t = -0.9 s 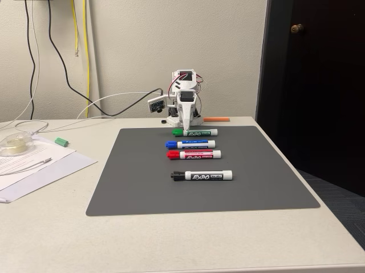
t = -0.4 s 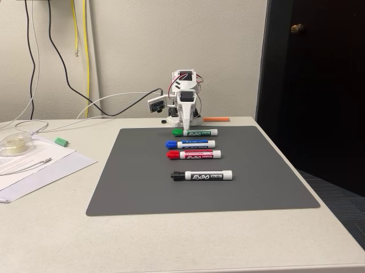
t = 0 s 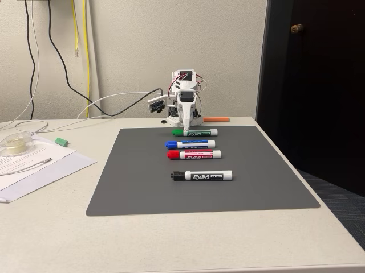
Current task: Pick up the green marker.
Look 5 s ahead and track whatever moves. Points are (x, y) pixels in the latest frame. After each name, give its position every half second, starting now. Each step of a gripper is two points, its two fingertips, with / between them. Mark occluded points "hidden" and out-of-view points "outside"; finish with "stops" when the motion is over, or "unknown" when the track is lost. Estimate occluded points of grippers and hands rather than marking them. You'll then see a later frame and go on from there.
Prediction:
white robot gripper: (186, 130)/(187, 131) (186, 130)/(187, 131) (187, 129)/(188, 130) (186, 122)/(187, 123) (181, 113)/(182, 114) (176, 112)/(177, 113) (176, 118)/(178, 119) (182, 126)/(185, 126) (182, 130)/(190, 130) (190, 125)/(194, 125) (187, 126)/(194, 129)

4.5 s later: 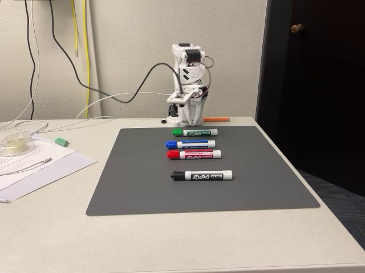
green marker: (195, 133) (195, 133) (195, 133) (195, 133) (196, 134) (197, 136) (197, 136) (196, 136) (197, 138) (196, 125) (194, 100)
white robot gripper: (190, 125)/(194, 125) (187, 126)/(194, 129) (183, 128)/(194, 133) (182, 130)/(194, 136) (184, 133)/(195, 139) (186, 135)/(195, 141) (188, 135)/(196, 142) (190, 137)/(196, 142) (192, 139)/(196, 143) (191, 125)/(194, 128) (189, 101)/(191, 101)

